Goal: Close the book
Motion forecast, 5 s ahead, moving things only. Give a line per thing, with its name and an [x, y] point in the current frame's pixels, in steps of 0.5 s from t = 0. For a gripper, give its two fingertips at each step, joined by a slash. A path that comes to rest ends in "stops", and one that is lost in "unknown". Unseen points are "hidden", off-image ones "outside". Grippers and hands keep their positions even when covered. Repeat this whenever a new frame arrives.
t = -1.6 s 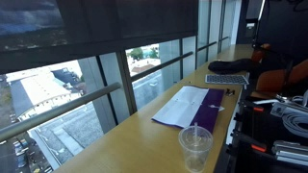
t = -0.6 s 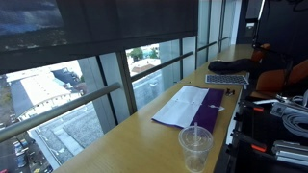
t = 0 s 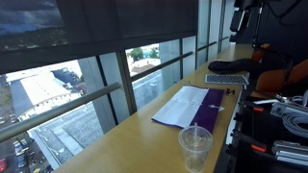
gripper: [239, 38]/[233, 41] [224, 41]/[216, 44] [209, 49]/[201, 52] [203, 60]/[196, 63] [202, 71]/[196, 74] [197, 77]/[192, 79] [193, 81]/[189, 83] [189, 85]/[184, 85] [187, 85]/[182, 85] [190, 83]/[185, 84] [192, 87]/[188, 87]

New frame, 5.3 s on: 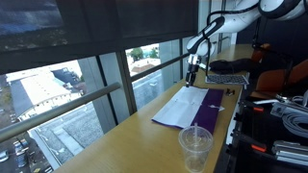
purple folder with white pages: [192, 106] [190, 110] [189, 111] [195, 100] [201, 89] [206, 79] [195, 85] [192, 90] [195, 97] [195, 100] [195, 100]
gripper: [192, 87]/[188, 87] [190, 88]/[189, 88] [186, 86]/[186, 86] [187, 72]/[187, 72] [196, 54]/[196, 54] [190, 54]/[190, 54] [178, 62]/[178, 62] [178, 67]/[178, 67] [179, 67]/[180, 72] [187, 42]/[186, 47] [215, 28]/[210, 30]

